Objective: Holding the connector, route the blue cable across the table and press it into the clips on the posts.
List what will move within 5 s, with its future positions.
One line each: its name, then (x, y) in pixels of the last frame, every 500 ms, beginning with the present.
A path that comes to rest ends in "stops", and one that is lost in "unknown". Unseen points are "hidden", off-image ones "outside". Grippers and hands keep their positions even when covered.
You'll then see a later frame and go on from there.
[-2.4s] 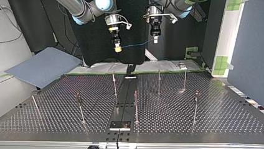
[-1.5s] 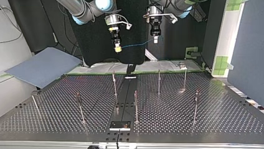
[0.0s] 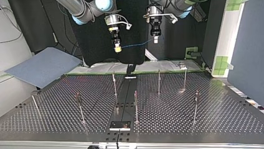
blue cable with connector: (147, 42) (147, 43) (147, 42) (148, 42) (152, 47) (158, 56) (164, 61) (168, 63) (174, 68) (178, 74) (180, 81)
robot's left gripper: (156, 42) (156, 42) (155, 44) (155, 44) (162, 50) (175, 56) (182, 63) (188, 65) (198, 69) (199, 76) (202, 84)
robot's right gripper: (119, 49) (119, 49) (120, 48) (119, 45) (125, 53) (131, 62) (137, 68) (141, 69) (144, 75) (147, 81) (151, 87)

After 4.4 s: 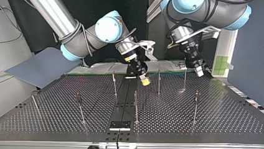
blue cable with connector: (177, 73) (178, 81) (185, 84) (186, 87) (187, 90) (187, 92) (183, 97) (182, 98) (182, 95) (181, 94) (180, 93)
robot's left gripper: (201, 75) (200, 83) (210, 90) (216, 98) (221, 104) (219, 109) (214, 112) (216, 108) (215, 95) (207, 84) (205, 81)
robot's right gripper: (146, 79) (150, 86) (157, 86) (157, 89) (155, 92) (153, 98) (150, 102) (151, 101) (152, 99) (153, 97) (152, 97)

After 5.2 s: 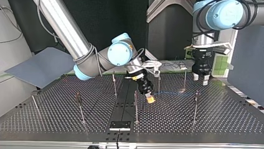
blue cable with connector: (180, 93) (180, 93) (178, 94) (178, 94) (178, 94) (177, 91) (177, 82) (178, 73) (178, 70) (175, 69) (174, 71)
robot's left gripper: (202, 82) (192, 86) (185, 92) (184, 101) (183, 102) (184, 97) (182, 86) (176, 75) (170, 74) (169, 72) (169, 72)
robot's right gripper: (152, 97) (151, 97) (149, 98) (149, 98) (149, 98) (150, 97) (148, 91) (146, 81) (144, 70) (139, 72) (137, 74)

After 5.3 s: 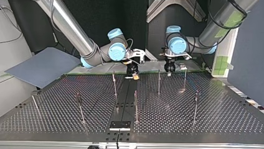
blue cable with connector: (174, 73) (172, 78) (171, 80) (171, 78) (171, 74) (171, 73) (170, 73) (170, 73) stops
robot's left gripper: (169, 76) (170, 81) (171, 85) (172, 82) (168, 72) (161, 71) (155, 72) (150, 76) (150, 79) (151, 78) (150, 81)
robot's right gripper: (137, 75) (135, 78) (132, 80) (132, 80) (133, 79) (133, 79) (129, 80) (129, 80) (128, 81) (128, 81) (126, 84)

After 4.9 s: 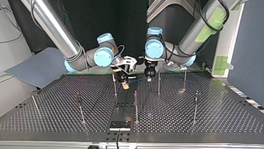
blue cable with connector: (169, 74) (167, 74) (164, 76) (161, 80) (158, 86) (155, 92) (153, 96) (153, 96) (152, 94) stops
robot's left gripper: (149, 81) (153, 83) (155, 89) (152, 96) (152, 100) (151, 105) (153, 112) (154, 107) (148, 94) (141, 92) (125, 92)
robot's right gripper: (127, 84) (123, 87) (116, 92) (111, 95) (111, 94) (107, 98) (100, 101) (99, 101) (97, 101) (95, 102) (94, 102)

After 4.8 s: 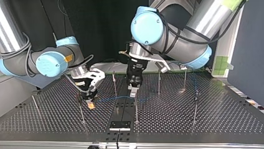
blue cable with connector: (152, 94) (152, 94) (152, 94) (152, 94) (152, 94) (152, 94) (152, 94) (151, 95) (149, 93) (147, 90) (147, 89)
robot's left gripper: (131, 92) (116, 88) (117, 92) (116, 100) (120, 106) (122, 104) (121, 100) (122, 91) (125, 81) (125, 75) (127, 69)
robot's right gripper: (94, 102) (93, 102) (93, 102) (93, 102) (93, 102) (93, 102) (94, 101) (96, 94) (101, 83) (101, 75) (103, 67)

